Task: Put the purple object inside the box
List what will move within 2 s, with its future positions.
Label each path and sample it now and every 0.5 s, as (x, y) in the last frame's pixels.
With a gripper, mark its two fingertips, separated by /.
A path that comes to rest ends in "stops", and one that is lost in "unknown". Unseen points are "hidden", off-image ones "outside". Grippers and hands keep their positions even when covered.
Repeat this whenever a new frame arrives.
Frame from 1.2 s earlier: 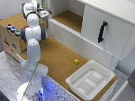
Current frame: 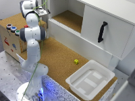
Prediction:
small purple cube: hidden hidden (47, 30) (55, 39) (62, 48)
gripper: (38, 21)/(36, 21) (43, 22)/(40, 22) (49, 27)/(46, 27) (56, 35)/(53, 35) (65, 45)/(62, 44)

